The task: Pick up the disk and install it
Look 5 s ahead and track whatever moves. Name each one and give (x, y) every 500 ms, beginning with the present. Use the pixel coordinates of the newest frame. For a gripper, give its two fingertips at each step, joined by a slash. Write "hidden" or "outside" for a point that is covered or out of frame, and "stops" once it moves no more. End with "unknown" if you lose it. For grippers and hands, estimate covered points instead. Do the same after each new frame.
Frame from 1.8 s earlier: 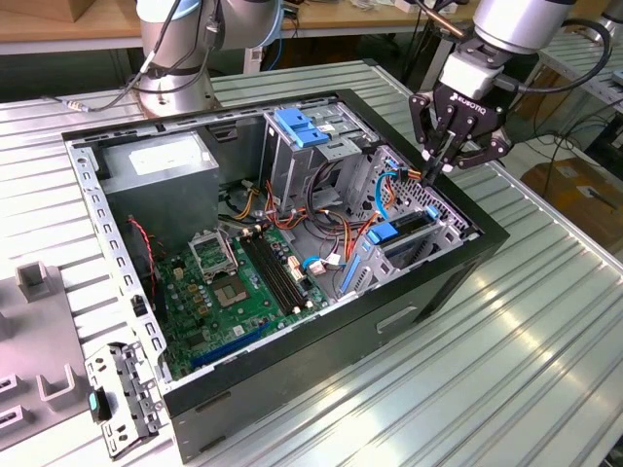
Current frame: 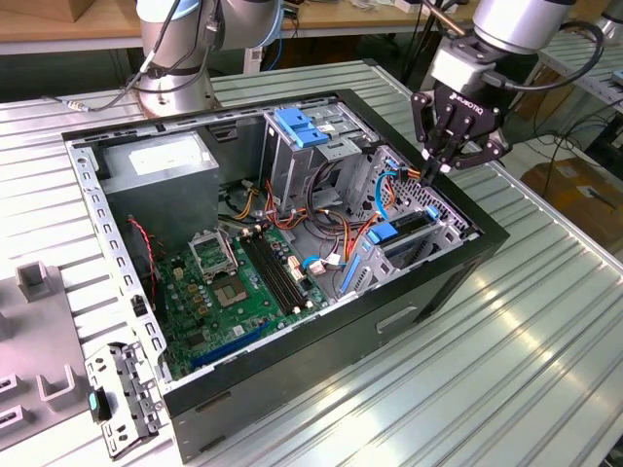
multicolored power cable with black connector: (411, 175) (410, 176) (409, 177) (409, 180) (406, 185) (405, 185) (405, 185) (405, 185) (404, 186) (403, 187) (402, 190)
gripper: (428, 174)/(433, 177) (426, 175)/(430, 178) (424, 177)/(428, 180) (426, 182)/(430, 185) (424, 187)/(428, 190) (423, 187)/(427, 191) (423, 187)/(427, 191) (423, 187)/(427, 191) (422, 188)/(426, 191) (420, 191)/(424, 194) (418, 195)/(422, 198)

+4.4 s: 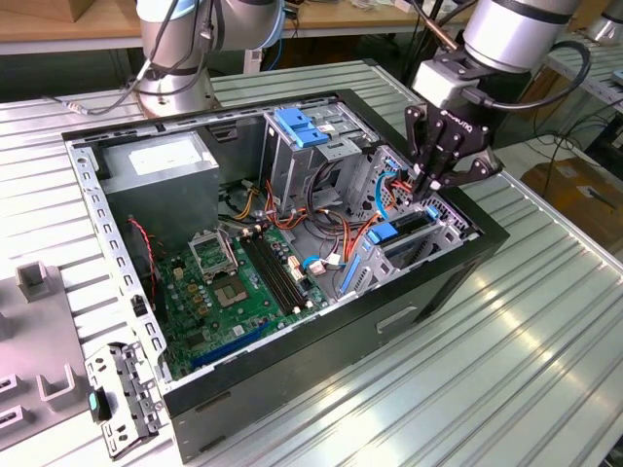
gripper: (420, 190)/(424, 194) (418, 194)/(422, 198) (418, 199)/(422, 203) (418, 201)/(421, 204) (418, 203)/(422, 206) stops

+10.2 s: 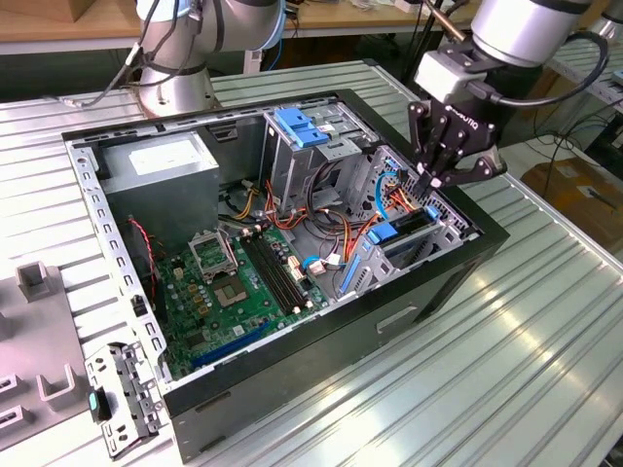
gripper: (424, 191)/(424, 191) (423, 184)/(424, 184) (414, 175)/(414, 175) (405, 167)/(405, 168) (399, 161)/(399, 161) stops

